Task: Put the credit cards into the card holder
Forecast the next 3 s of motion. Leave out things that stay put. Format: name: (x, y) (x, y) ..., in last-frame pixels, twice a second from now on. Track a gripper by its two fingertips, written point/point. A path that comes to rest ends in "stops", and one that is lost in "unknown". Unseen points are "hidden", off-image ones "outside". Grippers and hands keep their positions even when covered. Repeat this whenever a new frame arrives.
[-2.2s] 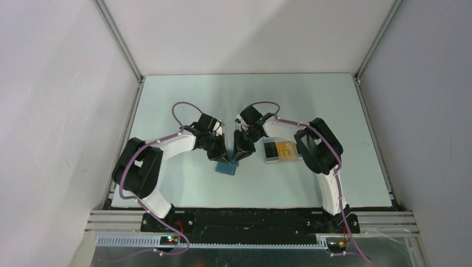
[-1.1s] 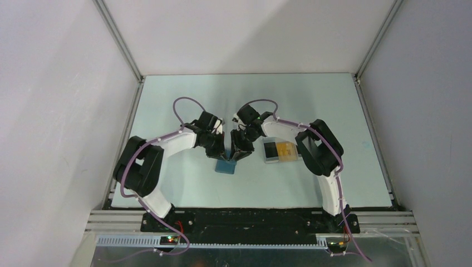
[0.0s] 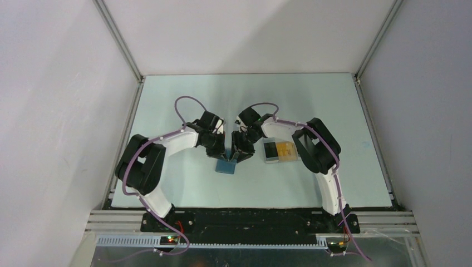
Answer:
robot's left gripper: (226, 159)/(226, 159) (226, 159)/(226, 159) (227, 159)/(227, 159) (225, 158)/(227, 158) (199, 136)/(217, 131) (157, 144)/(177, 137) (150, 149)/(171, 142)
robot's right gripper: (230, 161)/(237, 162) (231, 161)/(237, 162) (232, 163)/(237, 163) (230, 162)/(238, 163) (235, 142)/(252, 141) (306, 139)/(326, 143) (322, 142)/(342, 148)

